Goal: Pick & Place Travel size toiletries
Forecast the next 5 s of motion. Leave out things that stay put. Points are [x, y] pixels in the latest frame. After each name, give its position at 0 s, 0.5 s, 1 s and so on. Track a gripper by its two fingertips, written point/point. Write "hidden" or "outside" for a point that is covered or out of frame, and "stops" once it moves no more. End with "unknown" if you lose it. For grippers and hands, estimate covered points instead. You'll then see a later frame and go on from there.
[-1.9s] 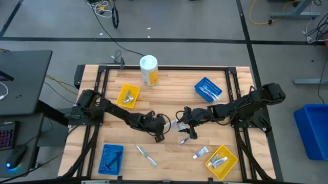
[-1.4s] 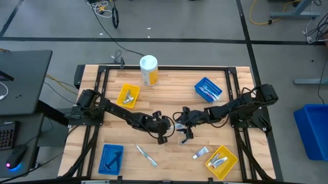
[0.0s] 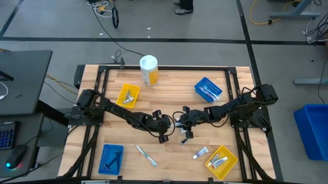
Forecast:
clear-wrapped toothbrush: [175, 125] [186, 114] [198, 103] [205, 93] [208, 94] stops
robot's left gripper: [169, 126]/[169, 127] [168, 122]/[170, 127] [169, 114]/[171, 118] [168, 109]/[170, 112] [168, 109]/[170, 113] [168, 109]/[170, 112] [169, 116]/[170, 119] [169, 124]/[169, 128] stops
robot's right gripper: [176, 127]/[176, 124] [178, 127]/[177, 124] [185, 116]/[185, 113] [209, 96]/[211, 94] [214, 97]/[216, 95] [212, 97]/[216, 95] [206, 96]/[212, 90] [191, 108]/[193, 102] [190, 123]/[191, 118] [193, 138]/[191, 132] [180, 127]/[182, 120]

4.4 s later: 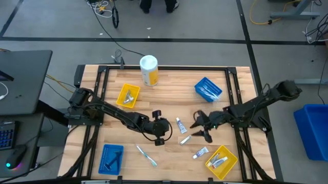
small toothpaste tube: [181, 126] [181, 125] [181, 125] [182, 124] [185, 123] [200, 139] [215, 155] [217, 157] [218, 160] stops
robot's left gripper: [168, 126]/[168, 130] [168, 124]/[169, 128] [168, 124]/[169, 128] [168, 124]/[169, 128] [168, 124]/[169, 128] [168, 124]/[169, 128] [169, 121]/[169, 125] [168, 123]/[169, 126] [168, 124]/[169, 127] [168, 124]/[169, 127] [173, 120]/[174, 124]
robot's right gripper: [192, 135]/[190, 128] [182, 126]/[184, 119] [179, 126]/[181, 119] [179, 125]/[180, 122] [184, 125]/[184, 122] [195, 140]/[194, 138] [218, 156]/[217, 153] [222, 162]/[220, 159] [223, 163]/[220, 159] [224, 169]/[220, 165] [206, 150]/[204, 146]

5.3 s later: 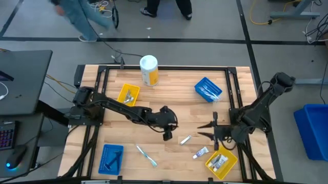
small white-capped bottle: [186, 140] [186, 140] [185, 140] [185, 139] [180, 130] [178, 126] [173, 122] [172, 121] [172, 121] [165, 119] hidden
robot's left gripper: [177, 123]/[177, 127] [179, 130]/[180, 135] [172, 124]/[173, 129] [170, 120]/[172, 125] [171, 122]/[172, 126] [173, 119]/[174, 124] [173, 119]/[174, 125] [173, 118]/[173, 125] [173, 120]/[173, 123] [168, 117]/[169, 119] [139, 94]/[141, 96]
robot's right gripper: [198, 133]/[198, 128] [195, 135]/[194, 128] [188, 143]/[187, 135] [187, 140]/[186, 137] [182, 131]/[182, 129] [180, 127]/[180, 125] [176, 124]/[176, 121] [175, 122]/[175, 119] [174, 122]/[175, 119] [174, 121]/[175, 117] [174, 122]/[176, 114]

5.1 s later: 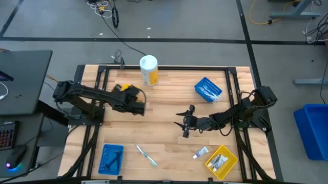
teal and white wrapped toothbrush: [147, 156] [147, 156] [147, 156] [147, 156] [147, 156] [147, 156] [147, 156] [147, 156] [158, 141] [168, 130] [173, 126]
robot's left gripper: [132, 93]/[134, 94] [124, 96]/[126, 97] [123, 95]/[127, 98] [134, 93]/[138, 96] [148, 99]/[151, 103] [155, 129]/[155, 134] [150, 151]/[148, 156] [145, 153]/[144, 157] [150, 147]/[150, 148] [167, 128]/[167, 129] [170, 125]/[170, 126]
robot's right gripper: [174, 122]/[176, 114] [174, 122]/[176, 115] [174, 122]/[176, 116] [177, 122]/[178, 114] [192, 140]/[190, 133] [189, 136]/[188, 129] [188, 134]/[187, 128] [186, 134]/[185, 126] [183, 132]/[183, 125] [180, 131]/[179, 123] [178, 128]/[178, 119]

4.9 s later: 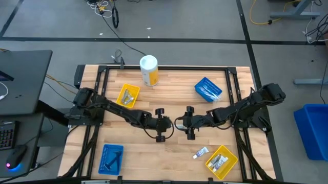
teal and white wrapped toothbrush: [173, 126] [173, 125] [174, 124] [177, 123] [193, 116] [206, 97] [212, 91] stops
robot's right gripper: [178, 128]/[178, 119] [177, 126]/[177, 121] [177, 125]/[177, 121] [180, 125]/[180, 122] [188, 119]/[188, 116] [210, 98]/[212, 95] [219, 94]/[222, 92] [215, 97]/[218, 96] [212, 95]/[217, 92] [204, 101]/[208, 96] [194, 122]/[195, 117]

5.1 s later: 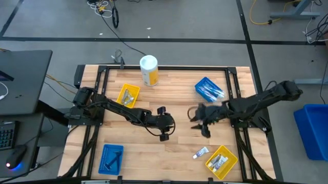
small toothpaste tube: [201, 152] [201, 152] [201, 152] [201, 152] [200, 152] [196, 146] [207, 154] [220, 164] [221, 166] [223, 165] [223, 165]
robot's left gripper: [173, 123]/[174, 127] [174, 124]/[174, 127] [174, 124]/[174, 127] [173, 124]/[174, 128] [173, 124]/[174, 128] [174, 124]/[174, 128] [174, 124]/[174, 127] [174, 124]/[174, 127] [174, 124]/[174, 127] [167, 125]/[167, 129] [143, 104]/[144, 108]
robot's right gripper: [192, 127]/[192, 120] [194, 154]/[191, 147] [197, 160]/[193, 151] [199, 158]/[195, 151] [196, 154]/[195, 151] [192, 149]/[191, 146] [210, 161]/[209, 157] [220, 166]/[218, 161] [215, 168]/[212, 162] [198, 147]/[197, 144] [211, 125]/[210, 123]

